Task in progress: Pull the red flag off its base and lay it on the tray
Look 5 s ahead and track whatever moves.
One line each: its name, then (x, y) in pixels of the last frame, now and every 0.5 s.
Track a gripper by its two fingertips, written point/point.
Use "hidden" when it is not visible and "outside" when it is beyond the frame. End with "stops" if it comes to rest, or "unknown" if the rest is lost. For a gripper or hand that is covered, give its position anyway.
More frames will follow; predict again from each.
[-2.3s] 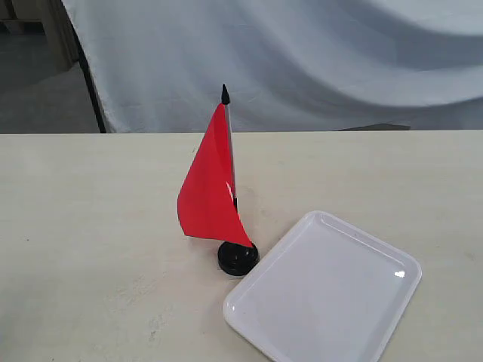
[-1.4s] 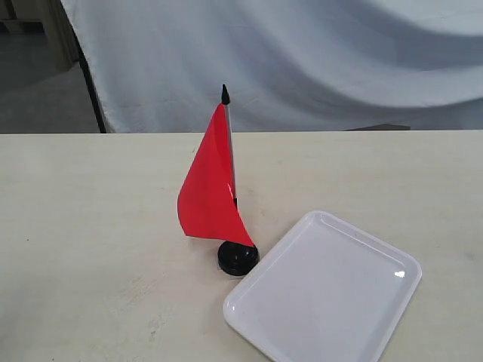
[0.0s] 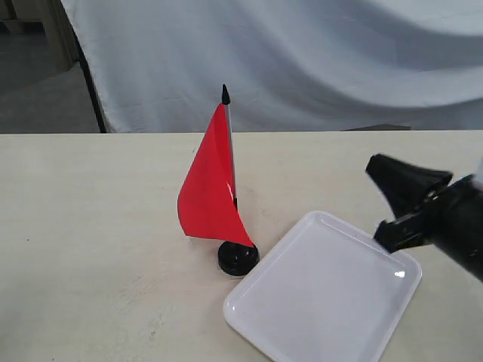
red flag on a pole: (212, 183) (212, 183) (212, 183) (214, 168) (218, 144) (222, 119) (311, 228) (316, 286) (316, 294) (321, 295) (325, 296)
robot's right gripper: (364, 170)/(365, 169) (256, 221)/(287, 192) (223, 236)/(266, 193) (190, 221)/(238, 181) (217, 205)/(223, 200) (220, 151)/(222, 149) (386, 233)/(385, 230) (366, 267)/(365, 264) (364, 293)/(353, 236) (356, 249)/(359, 218) (346, 202)/(346, 202)

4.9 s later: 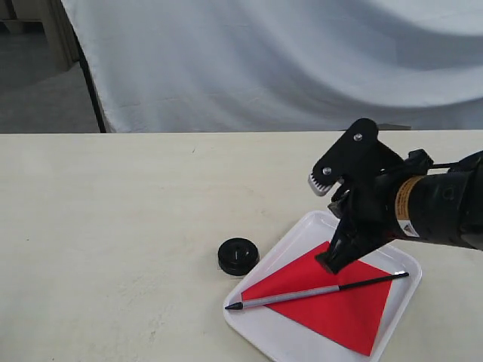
robot's right gripper: (336, 203)/(336, 203) (455, 205)/(455, 205) outside outside outside outside outside outside stops

